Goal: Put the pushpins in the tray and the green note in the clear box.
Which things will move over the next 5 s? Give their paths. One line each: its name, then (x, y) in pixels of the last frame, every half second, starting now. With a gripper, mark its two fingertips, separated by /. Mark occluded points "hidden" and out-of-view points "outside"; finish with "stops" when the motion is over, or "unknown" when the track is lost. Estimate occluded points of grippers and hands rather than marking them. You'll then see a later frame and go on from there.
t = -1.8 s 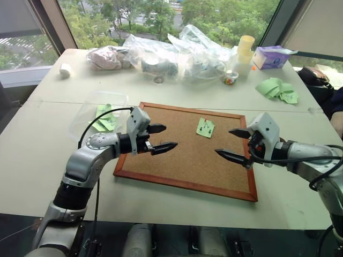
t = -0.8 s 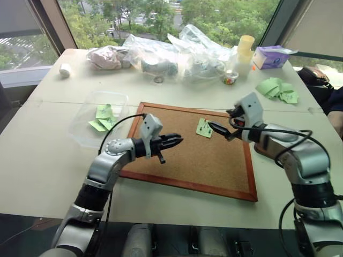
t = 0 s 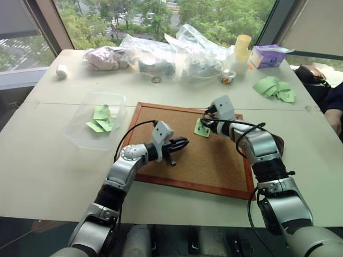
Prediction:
red pushpin: (203, 120) (209, 113) hidden (266, 140) hidden hidden (262, 138) (262, 138) hidden hidden hidden
dark pushpin: (207, 131) (207, 132) (207, 132) (206, 132) (206, 132) (206, 132) (206, 132) (206, 132) (206, 132) (205, 132) (221, 123)
right gripper: (200, 120)/(206, 115) (208, 112)/(210, 111) (262, 123)/(264, 121) (264, 141)/(271, 134) (244, 130)/(263, 124) (228, 131)/(240, 127) (211, 132)/(217, 130) (203, 133)/(208, 130) (199, 132)/(210, 127) (200, 132)/(208, 128) (220, 123)/(223, 122)

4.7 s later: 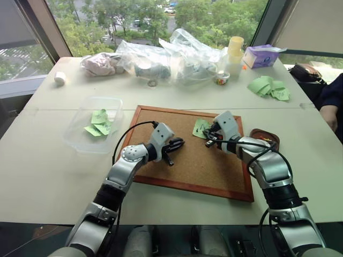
green paper note: (202, 129) (202, 129) (202, 128) (202, 128) (202, 128) (202, 128) (200, 127) (204, 129) (202, 133) (201, 134) (192, 132)
dark pushpin: (205, 132) (232, 117) hidden hidden hidden (258, 140) (258, 140) hidden (262, 141) (262, 141) hidden
dark pushpin: (198, 130) (198, 130) (198, 130) (198, 130) hidden (198, 130) (196, 130) (198, 132) (197, 137) (197, 137) (231, 119)
left gripper: (185, 142)/(183, 139) (185, 142)/(183, 139) (185, 142)/(183, 139) (184, 141)/(183, 138) (185, 140)/(183, 138) (183, 140)/(181, 138) (182, 140)/(181, 138) (181, 131)/(174, 127) (196, 118)/(190, 117) (198, 125)/(193, 124) (189, 120)/(186, 119)
right gripper: (203, 132)/(206, 131) (231, 117)/(234, 115) (252, 125)/(260, 123) (255, 136)/(271, 132) (193, 127)/(210, 120) (191, 131)/(203, 125) (195, 130)/(198, 128) (197, 132)/(200, 130) (195, 137)/(198, 134) (195, 137)/(197, 134) (229, 118)/(232, 116)

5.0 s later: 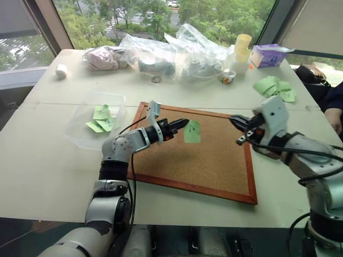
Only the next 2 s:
green paper note: (192, 132) (189, 127) (187, 122) (184, 115) (181, 109)
dark pushpin: (231, 119) (257, 135) (267, 143) hidden hidden
left gripper: (189, 120)/(186, 119) (187, 116)/(183, 114) (184, 110)/(181, 109) (181, 104)/(178, 103) (178, 97)/(175, 96)
right gripper: (229, 118)/(232, 116) (255, 135)/(258, 133) (258, 139)/(269, 134) (247, 134)/(263, 129) (236, 130)/(258, 124)

